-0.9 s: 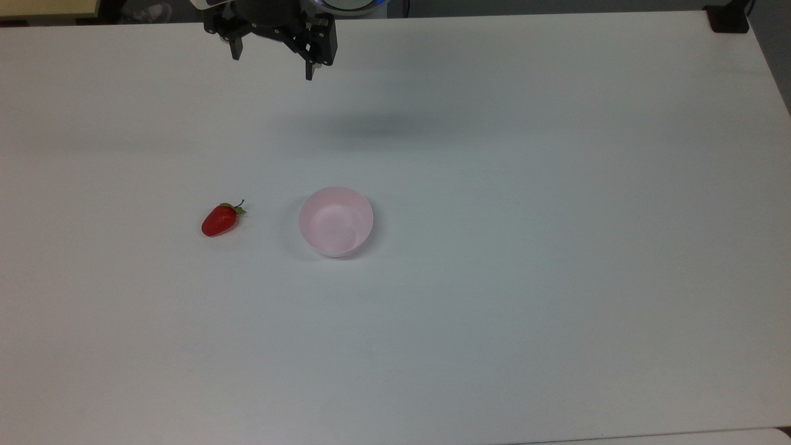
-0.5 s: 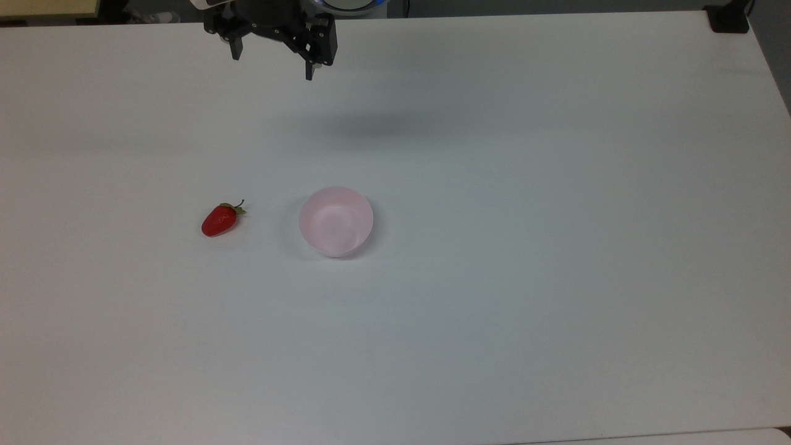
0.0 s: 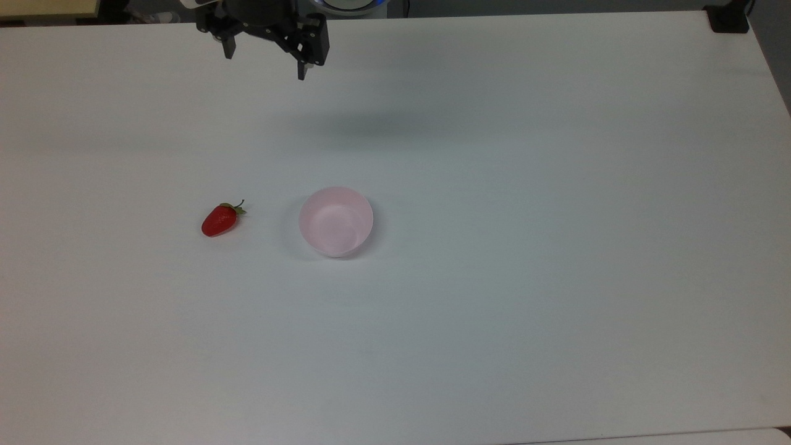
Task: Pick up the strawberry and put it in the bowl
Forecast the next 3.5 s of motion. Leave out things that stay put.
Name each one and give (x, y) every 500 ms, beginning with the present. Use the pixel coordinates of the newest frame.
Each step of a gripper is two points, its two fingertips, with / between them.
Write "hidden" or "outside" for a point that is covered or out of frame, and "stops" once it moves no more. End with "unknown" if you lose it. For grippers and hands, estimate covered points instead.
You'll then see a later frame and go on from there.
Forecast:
red strawberry: (221, 219) (221, 219) (221, 219) (221, 219) (225, 224) (256, 205) (311, 215) (343, 221)
gripper: (232, 55)/(298, 73) (191, 88)/(250, 109) (180, 158)/(219, 184) (198, 204)/(223, 232) (226, 220)/(242, 237) (230, 190)/(249, 205) (319, 186)/(348, 201) (296, 140)/(352, 160)

